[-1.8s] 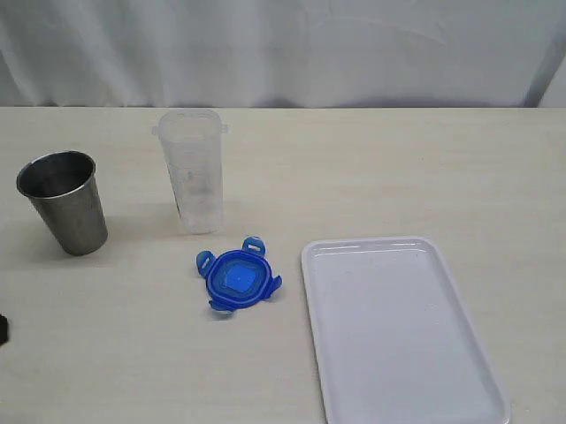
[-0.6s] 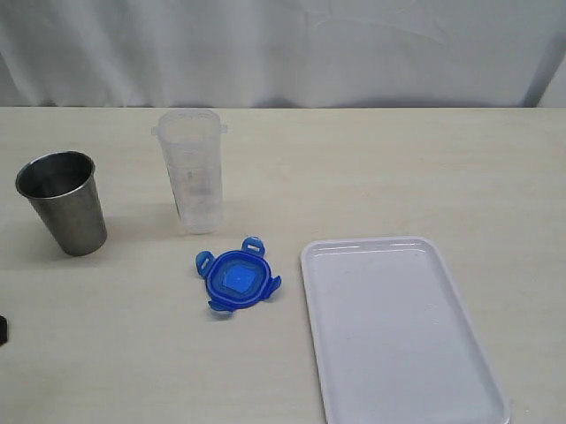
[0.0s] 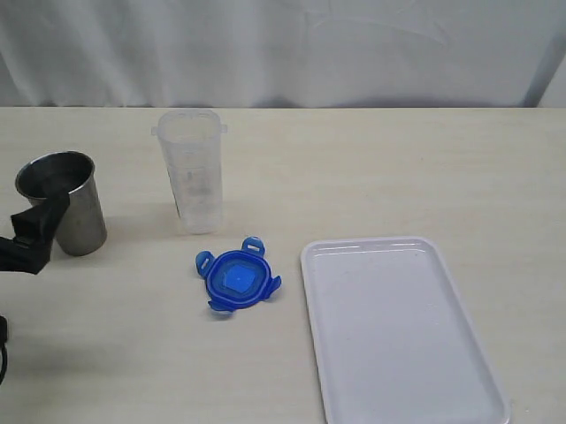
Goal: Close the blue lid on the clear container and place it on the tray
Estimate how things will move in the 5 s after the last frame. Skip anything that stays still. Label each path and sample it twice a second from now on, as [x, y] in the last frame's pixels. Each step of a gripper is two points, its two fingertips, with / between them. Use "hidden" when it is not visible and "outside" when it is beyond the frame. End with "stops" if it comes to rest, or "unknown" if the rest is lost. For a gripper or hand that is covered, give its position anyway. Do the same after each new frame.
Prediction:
stainless steel cup: [64, 203] [64, 203] [70, 201] [72, 200] [74, 164] [76, 129] [107, 90] [127, 76] stops
robot's left gripper: outside/[61, 192] [24, 194]/[95, 214] [49, 181]/[114, 201] [63, 180]/[113, 195] [68, 182]/[116, 196] [63, 121]/[114, 140] [121, 66]/[166, 95] [124, 47]/[165, 94] [126, 43]/[162, 98] stops

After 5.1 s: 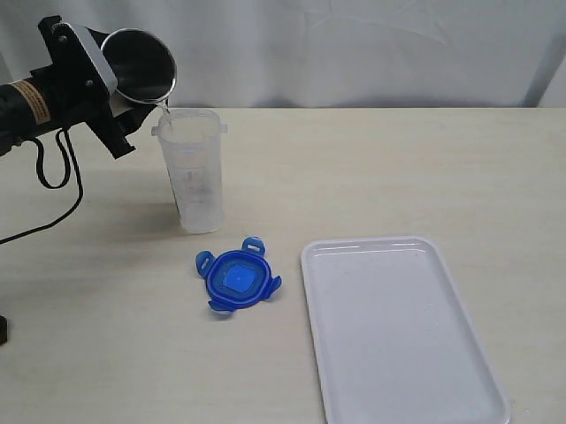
stainless steel cup: [129, 79] [126, 77] [100, 85] [85, 70] [87, 86] [88, 95] [89, 98] [89, 104] stops
robot's left gripper: [128, 41]/[160, 100] [123, 46]/[164, 94] [90, 72]/[140, 83] [65, 57]/[112, 63] [73, 80]/[118, 85] [73, 81]/[118, 84] [77, 81]/[121, 86] [77, 83]/[121, 88] [70, 77]/[124, 83] [68, 62]/[122, 68] [61, 10]/[119, 20]

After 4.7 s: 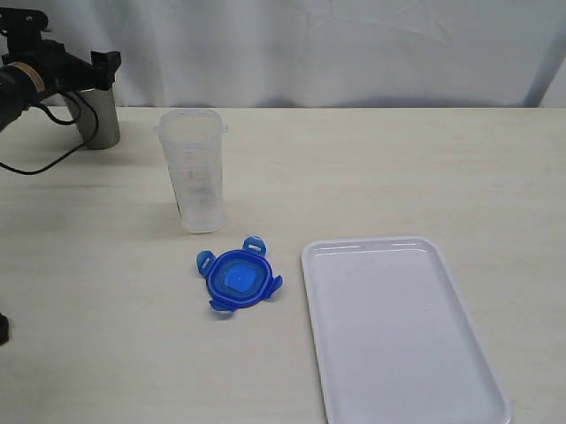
blue lid with clips: [238, 277] [238, 277] [238, 277] [238, 277] [238, 277] [238, 277] [238, 277] [237, 277] [237, 281] [227, 296] [181, 303]
robot's left gripper: [67, 50]/[122, 57] outside/[122, 2] outside [158, 105]/[159, 105] outside [131, 179]/[133, 180] [178, 275]/[208, 290] [195, 255]/[223, 269] [206, 264]/[222, 272] [208, 282]/[218, 287] [144, 286]/[166, 297]

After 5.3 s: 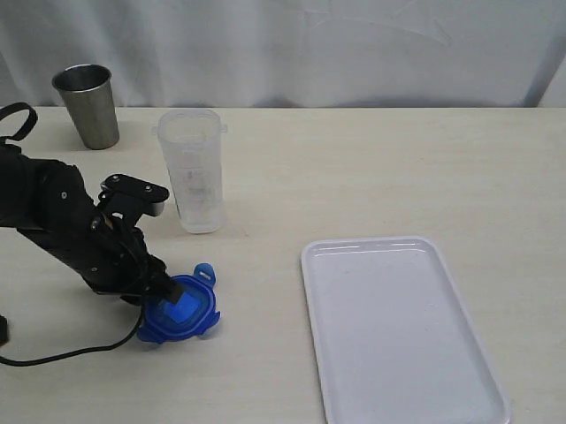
blue lid with clips: [179, 306] [179, 306] [177, 307] [175, 307] [156, 281] [128, 186] [125, 57] [150, 14] [193, 64] [191, 75] [187, 74]
robot's left gripper: [138, 285]/[168, 299] [148, 268]/[171, 278] [133, 281]/[150, 288] [136, 290]/[150, 296] [141, 273]/[146, 276] [89, 179]/[95, 182] [87, 13]/[93, 21] outside [183, 34]/[184, 42] [179, 48]/[181, 55] [175, 44]/[177, 52]

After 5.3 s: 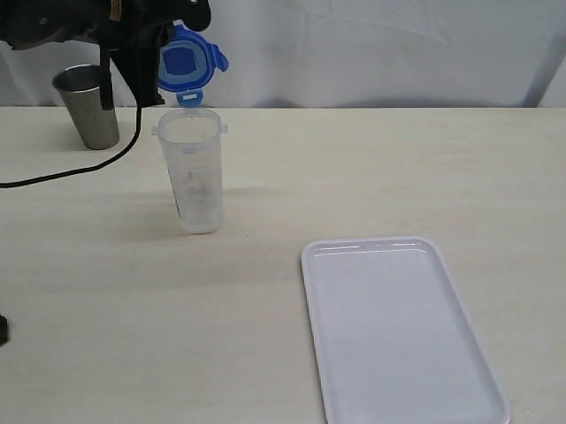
blue lid with clips: [184, 61] [178, 60] [172, 59] [179, 67] [189, 78] [196, 82] [198, 78] [190, 89] [193, 92] [193, 94] [191, 104]
robot's left gripper: [168, 28]/[170, 36] [176, 29]/[178, 37] [148, 24]/[151, 31] [169, 50]/[172, 57] [164, 50]/[166, 57] [173, 49]/[175, 57] [184, 54]/[185, 62] [181, 68]/[182, 75] [180, 74]/[181, 81] [186, 81]/[187, 88] [188, 87]/[189, 94]

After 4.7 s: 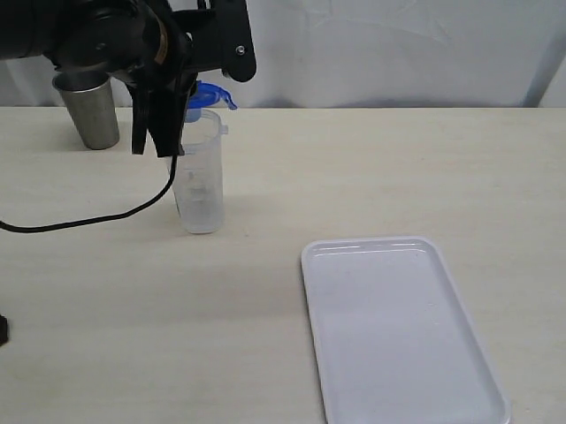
blue lid with clips: [192, 95] [191, 110] [190, 116] [189, 122] [189, 119] [189, 127] stops
robot's left gripper: [187, 82]/[188, 90] [186, 119]/[187, 126] [187, 126]/[188, 134] [182, 131]/[183, 139] [186, 129]/[187, 136] [188, 143]/[189, 150] [188, 139]/[190, 154] [183, 108]/[196, 153] [207, 117]/[208, 119] [194, 124]/[196, 126] [208, 130]/[210, 132]

